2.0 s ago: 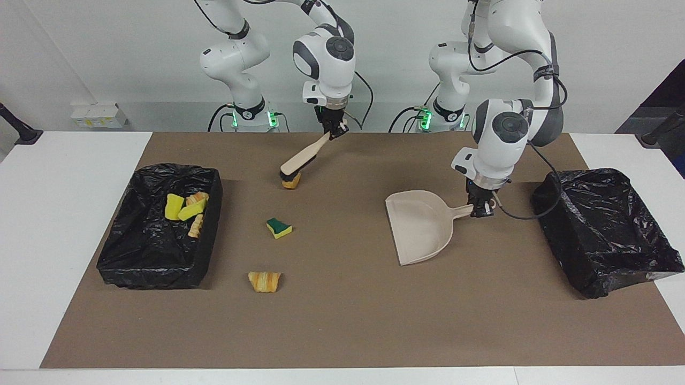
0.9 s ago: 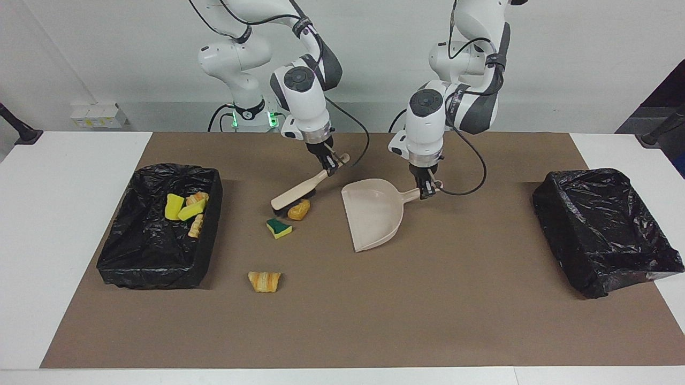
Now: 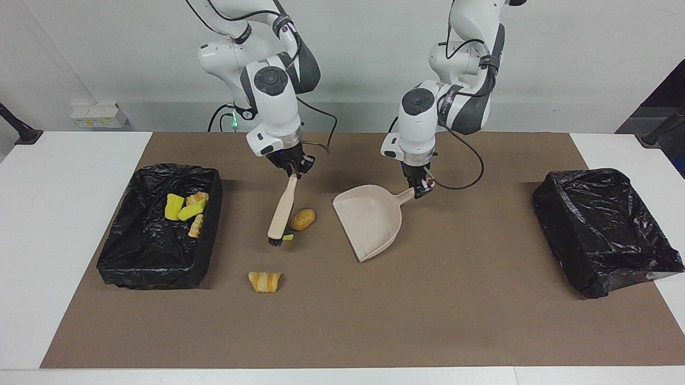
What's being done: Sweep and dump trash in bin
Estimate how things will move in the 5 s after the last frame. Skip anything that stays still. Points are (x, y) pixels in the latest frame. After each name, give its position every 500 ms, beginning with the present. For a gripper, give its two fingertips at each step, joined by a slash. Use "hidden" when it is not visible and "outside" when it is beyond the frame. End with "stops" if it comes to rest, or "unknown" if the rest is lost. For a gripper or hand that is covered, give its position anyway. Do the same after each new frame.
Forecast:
beige hand brush: (283, 211) (268, 202) (270, 202) (270, 204) (318, 197) (343, 191) (346, 194) (340, 198) (278, 234) (237, 258) (258, 267)
brown toy potato: (302, 219) (302, 219) (302, 219) (302, 219) (335, 210) (358, 207) (362, 209) (362, 209) (363, 210) stops
yellow and green sponge: (283, 230) (283, 230) (283, 230) (280, 231) (325, 229) (355, 225) (355, 231) (351, 233) (355, 228) stops
striped croissant piece: (264, 281) (264, 281) (264, 281) (264, 281) (264, 281) (264, 281) (264, 281) (264, 281) (264, 281) (265, 281) (279, 281)
robot's left gripper: (412, 191)/(418, 198) (412, 191)/(417, 198) (411, 193)/(416, 200) (407, 196)/(412, 203) (402, 195)/(407, 202) (400, 196)/(405, 203) (400, 197)/(404, 205) (400, 198)/(404, 205) (401, 198)/(406, 206) (407, 204)/(412, 211) (404, 203)/(409, 210)
robot's right gripper: (291, 175)/(299, 177) (270, 170)/(278, 171) (270, 172)/(278, 172) (284, 171)/(292, 171) (324, 165)/(331, 164) (341, 159)/(349, 159) (339, 163)/(346, 162) (340, 161)/(348, 160) (278, 198)/(286, 197) (223, 226)/(232, 225) (246, 232)/(254, 230)

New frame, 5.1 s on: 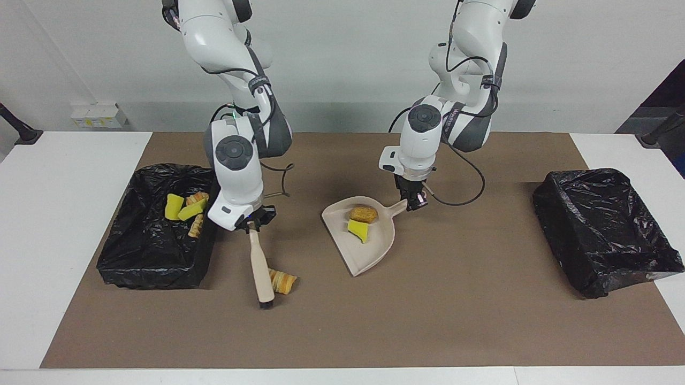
beige hand brush: (260, 268) (297, 256) (357, 217) (361, 213) (348, 184) (358, 168) (387, 152) (388, 157) (388, 160) (385, 163) (381, 166)
beige dustpan: (361, 230) (360, 229) (359, 228) (359, 228) (369, 228) (397, 232) (443, 238) (475, 231) (537, 208) (602, 197) (652, 193)
brown toy potato: (364, 214) (363, 213) (363, 212) (362, 211) (373, 211) (401, 216) (446, 222) (477, 215) (537, 189) (597, 177) (581, 197)
yellow and green sponge: (359, 230) (356, 228) (356, 227) (355, 226) (365, 226) (392, 229) (438, 235) (469, 228) (529, 203) (592, 194) (617, 206)
striped croissant piece: (280, 281) (319, 272) (360, 250) (359, 249) (364, 249) (389, 253) (433, 259) (467, 252) (532, 230) (598, 222) (609, 242)
robot's left gripper: (404, 203)/(409, 210) (403, 201)/(408, 209) (402, 201)/(407, 208) (402, 201)/(407, 208) (420, 206)/(424, 214) (467, 217)/(471, 225) (496, 223)/(501, 232) (529, 216)/(535, 226) (592, 184)/(599, 194) (667, 159)/(677, 168) outside
robot's right gripper: (252, 230)/(260, 229) (305, 208)/(312, 205) (341, 183)/(348, 181) (341, 171)/(349, 168) (331, 146)/(339, 144) (357, 127)/(365, 126) (383, 126)/(390, 126) (383, 132)/(390, 132) (382, 135)/(389, 135) (381, 138)/(388, 137) (376, 142)/(390, 142)

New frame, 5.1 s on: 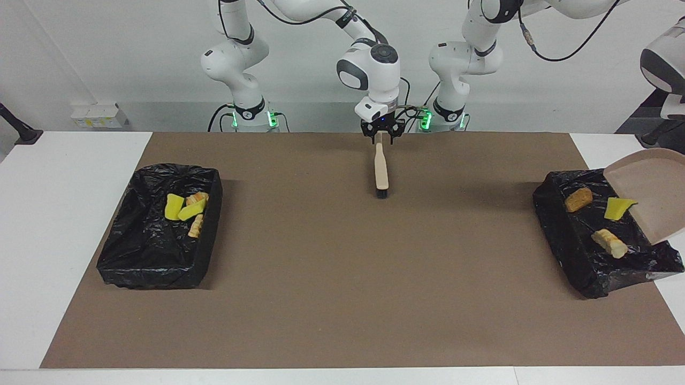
beige dustpan: (657, 192) (684, 189) (653, 203) (572, 217) (502, 230) (442, 247) (390, 260) (378, 263) stops
striped croissant piece: (610, 244) (597, 251) stops
robot's left gripper: outside outside outside (625, 166)/(637, 174) (533, 173)/(546, 178) (459, 189)/(471, 192) (390, 210)/(400, 213) (382, 212)/(397, 215) (414, 214)/(447, 217) (477, 204)/(514, 205) (535, 173)/(570, 172)
robot's right gripper: (375, 143)/(391, 143) (350, 144)/(378, 146) (299, 134)/(329, 138) (241, 125)/(275, 129) (200, 121)/(237, 128) (184, 120)/(223, 126) stops

